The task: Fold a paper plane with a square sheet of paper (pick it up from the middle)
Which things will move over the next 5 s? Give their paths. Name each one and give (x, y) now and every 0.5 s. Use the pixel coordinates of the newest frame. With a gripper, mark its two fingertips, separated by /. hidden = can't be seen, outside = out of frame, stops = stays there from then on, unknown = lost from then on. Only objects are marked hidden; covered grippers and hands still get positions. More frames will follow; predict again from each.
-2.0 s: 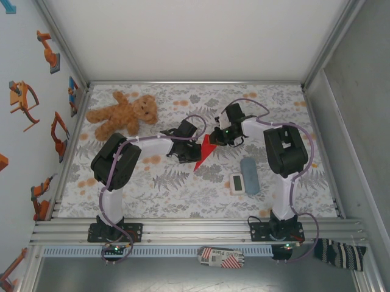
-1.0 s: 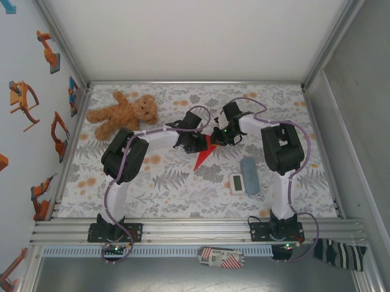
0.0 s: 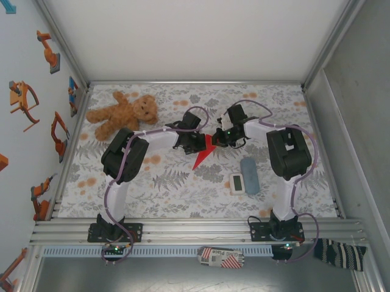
robot's left gripper: (204, 149)/(205, 149) (204, 150)/(204, 150) (204, 150)/(204, 150) (204, 150)/(204, 150) (203, 149)/(204, 149) (205, 148)/(207, 148) (211, 149)/(211, 149) (202, 159)/(203, 159) (178, 144)/(188, 142) (144, 143)/(163, 137) (144, 146)/(163, 140)
robot's right gripper: (211, 144)/(211, 144) (211, 146)/(211, 146) (214, 140)/(214, 140) (227, 127)/(227, 128) (212, 139)/(212, 139) (212, 143)/(212, 143) (212, 143)/(212, 143) (211, 143)/(211, 143) (208, 136)/(216, 138) (202, 142)/(213, 145) (208, 146)/(214, 148)

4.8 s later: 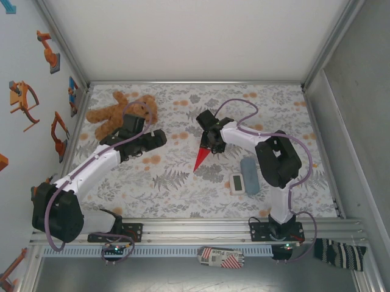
red folded paper: (205, 148) (206, 148) (197, 142) (193, 142) (192, 143) (191, 145) (191, 144) (191, 145) (194, 144) stops
robot's left gripper: (143, 145)/(162, 139) (143, 146)/(162, 140) (140, 146)/(158, 139) (138, 150)/(155, 140) (162, 152)/(175, 144) (180, 145)/(185, 141) (183, 144)/(184, 144) (184, 144)/(184, 144) (181, 145)/(182, 144) (181, 146)/(182, 146) (178, 147)/(182, 143)
robot's right gripper: (206, 146)/(215, 148) (211, 147)/(212, 147) (205, 140)/(205, 140) (183, 132)/(183, 132) (194, 141)/(194, 141) (195, 141)/(195, 141) (196, 141)/(196, 141) (198, 142)/(198, 142) (204, 140)/(204, 140) (205, 142)/(208, 144) (207, 139)/(214, 141)

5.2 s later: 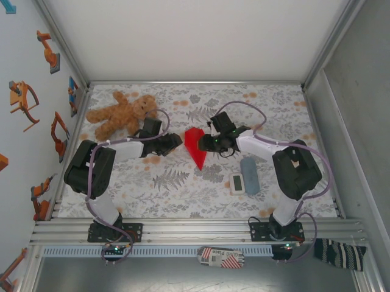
red folded paper: (196, 145) (196, 145) (196, 146) (196, 147) (203, 136) (210, 126) (211, 126) stops
robot's left gripper: (175, 148)/(182, 143) (166, 146)/(175, 140) (164, 148)/(173, 141) (159, 149)/(172, 140) (150, 148)/(165, 138) (145, 151)/(162, 141) (145, 152)/(162, 142) (146, 152)/(162, 142) (142, 146)/(159, 137) (113, 134)/(133, 124) (100, 142)/(122, 136)
robot's right gripper: (200, 146)/(209, 147) (194, 151)/(203, 151) (193, 153)/(200, 152) (196, 153)/(201, 153) (200, 150)/(201, 150) (211, 133)/(212, 133) (210, 133)/(215, 133) (210, 133)/(216, 133) (211, 122)/(219, 123) (250, 111)/(273, 116) (286, 135)/(308, 144)

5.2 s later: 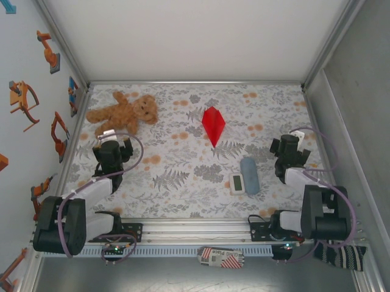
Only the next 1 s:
robot's left gripper: (102, 144)/(124, 140) (107, 140)/(128, 138) (109, 135)/(129, 134)
robot's right gripper: (280, 142)/(301, 150) (266, 137)/(287, 141) (265, 135)/(286, 138)

